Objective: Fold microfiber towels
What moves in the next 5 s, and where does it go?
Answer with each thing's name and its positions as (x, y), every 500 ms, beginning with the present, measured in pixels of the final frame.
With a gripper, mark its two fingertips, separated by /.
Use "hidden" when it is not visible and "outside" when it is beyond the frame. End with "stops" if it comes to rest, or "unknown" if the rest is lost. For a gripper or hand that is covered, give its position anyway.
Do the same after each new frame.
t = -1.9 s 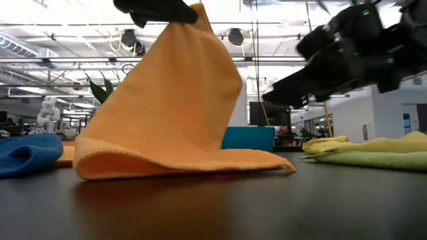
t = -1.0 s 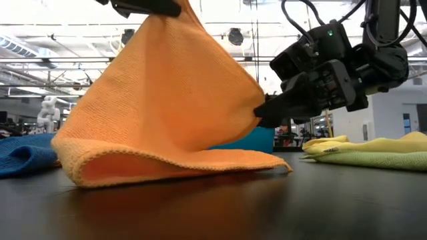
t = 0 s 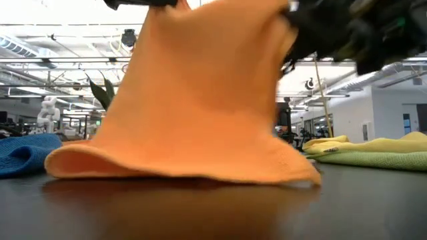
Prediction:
orange microfiber towel: (193, 103) (222, 97) (227, 113) (217, 123) (213, 132) (209, 140) (206, 148) (206, 150) (207, 153) stops
left gripper: (177, 3)/(176, 0) outside outside (186, 53)/(183, 51) (172, 78)/(170, 75) (158, 102)/(156, 99) (143, 127)/(142, 123) (144, 101)/(144, 95) (161, 93)/(166, 82) (160, 140)/(173, 131) (154, 148)/(170, 145)
right gripper: (280, 13)/(284, 15) outside outside (276, 64)/(279, 66) (283, 89)/(287, 92) (291, 114)/(295, 118) (299, 139)/(303, 143) (282, 111)/(287, 106) (267, 113)/(273, 117) (264, 135)/(273, 137) (255, 143)/(268, 145)

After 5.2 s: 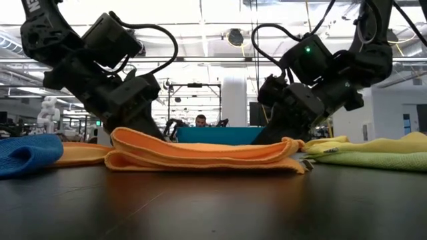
orange microfiber towel: (206, 154) (207, 154) (210, 134) (218, 122) (229, 115) (226, 118) (224, 133) hidden hidden hidden hidden
left gripper: (153, 149)/(169, 145) (137, 149)/(148, 145) (164, 105)/(167, 102) (183, 90)/(183, 86) (196, 92)/(196, 89) (195, 106)/(196, 104) (189, 127)/(192, 126) (187, 125)/(194, 124) (189, 71)/(196, 67) (184, 70)/(188, 63) (193, 78)/(196, 71)
right gripper: (250, 146)/(265, 147) (265, 147)/(276, 148) (257, 109)/(262, 110) (254, 91)/(257, 92) (255, 87)/(257, 88) (248, 104)/(252, 106) (240, 124)/(244, 126) (240, 127)/(245, 128) (246, 95)/(251, 97) (258, 83)/(260, 87) (270, 101)/(273, 107)

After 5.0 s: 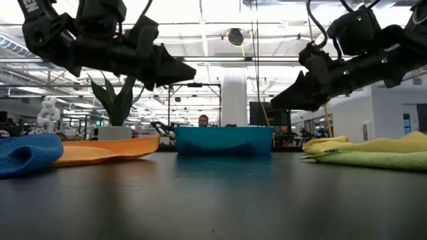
yellow microfiber towel: (374, 145) (374, 145) (374, 145) (374, 145) (374, 145) (374, 146) (373, 146) (369, 144) (365, 142) (361, 140) (338, 143)
left gripper: (193, 78)/(196, 71) (198, 78)/(203, 71) (198, 81)/(201, 75) (200, 85)/(201, 78) (198, 83)/(201, 77) stops
right gripper: (270, 101)/(273, 107) (269, 92)/(272, 96) (282, 96)/(286, 99) (316, 107)/(320, 109) (361, 127)/(371, 127) (374, 149)/(385, 148) (346, 141)/(352, 141) (332, 134)/(337, 134) (322, 127)/(326, 127) (311, 119)/(316, 120) (295, 116)/(299, 120)

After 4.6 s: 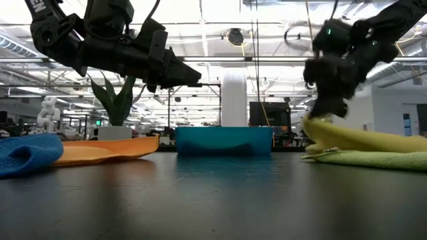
yellow microfiber towel: (360, 139) (333, 144) (306, 149) (295, 151) (295, 152) (294, 151) (291, 147) (288, 141) (288, 135) (288, 133) (287, 126)
left gripper: (197, 82)/(202, 76) (197, 82)/(202, 76) (197, 81)/(202, 75) (198, 78)/(202, 71) (209, 80)/(213, 72) (232, 90)/(238, 84) (241, 92)/(246, 87) (252, 79)/(262, 72) (248, 79)/(260, 74) (254, 83)/(260, 79) (249, 79)/(251, 75)
right gripper: (309, 118)/(314, 119) (291, 116)/(296, 120) (273, 114)/(278, 121) (274, 127)/(284, 132) (280, 143)/(292, 144) (273, 140)/(282, 142) (266, 116)/(269, 119) (260, 90)/(262, 93) (254, 71)/(256, 74) (246, 64)/(248, 67) (243, 54)/(246, 57)

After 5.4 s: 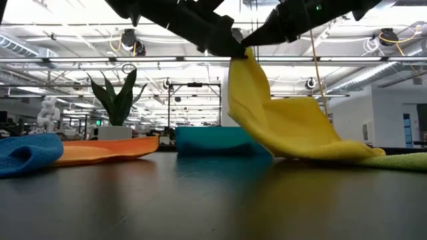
yellow microfiber towel: (286, 123) (272, 105) (227, 93) (181, 81) (181, 83) (180, 85) (180, 85) (180, 85) (181, 84) (183, 80) (190, 69)
left gripper: (247, 58)/(246, 53) (228, 26)/(226, 20) outside outside outside outside outside outside outside outside outside
right gripper: (240, 43)/(244, 46) (249, 31)/(252, 35) (243, 52)/(246, 56) (237, 73)/(240, 77) (230, 77)/(233, 84) (224, 81)/(227, 91) (223, 92)/(227, 100) (225, 98)/(228, 103) (225, 100)/(229, 107) (227, 87)/(231, 92) (249, 39)/(252, 40)

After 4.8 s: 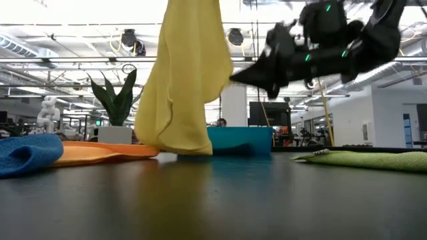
yellow microfiber towel: (185, 77) (193, 60) (230, 73) (264, 101) (245, 118) (230, 114) (227, 90) (224, 88) (220, 116) (221, 127) (223, 128)
left gripper: outside outside outside (174, 25)/(175, 20) (175, 59)/(178, 53) (180, 59)/(182, 52) outside outside (157, 44)/(159, 36) (153, 70)/(155, 62) (143, 88)/(143, 79)
right gripper: (229, 77)/(232, 80) (268, 0)/(272, 0) outside (306, 1)/(310, 4) (295, 34)/(298, 38) (290, 33)/(293, 36) outside outside (297, 20)/(300, 23) (306, 33)/(311, 38) (328, 39)/(334, 48)

